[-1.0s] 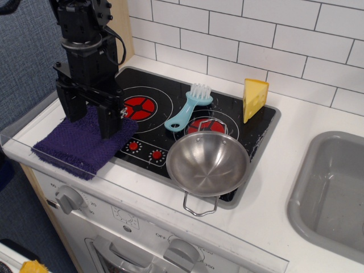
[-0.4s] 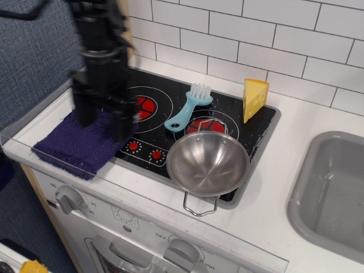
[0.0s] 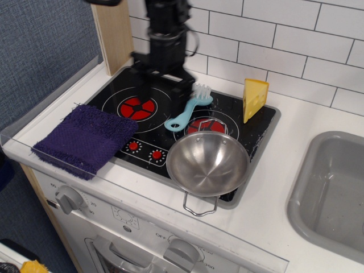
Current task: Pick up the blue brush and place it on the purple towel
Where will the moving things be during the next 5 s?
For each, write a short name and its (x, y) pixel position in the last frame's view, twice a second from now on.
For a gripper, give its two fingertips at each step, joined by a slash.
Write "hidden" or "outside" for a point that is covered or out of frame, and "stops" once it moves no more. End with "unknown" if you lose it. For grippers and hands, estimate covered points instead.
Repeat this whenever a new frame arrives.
light blue brush: (189, 107) (189, 107) (189, 107) (189, 109) (175, 110) (122, 103) (78, 110) (80, 128) (89, 129) stops
black robot gripper: (141, 99)/(177, 113) (170, 106)/(202, 119) (175, 113)/(205, 125) (178, 114)/(199, 124) (166, 114)/(181, 122) (112, 105)/(128, 113) (65, 115)/(82, 123) (67, 125)/(87, 134) (69, 117)/(100, 133) (61, 109)/(98, 128) (60, 110)/(98, 129)

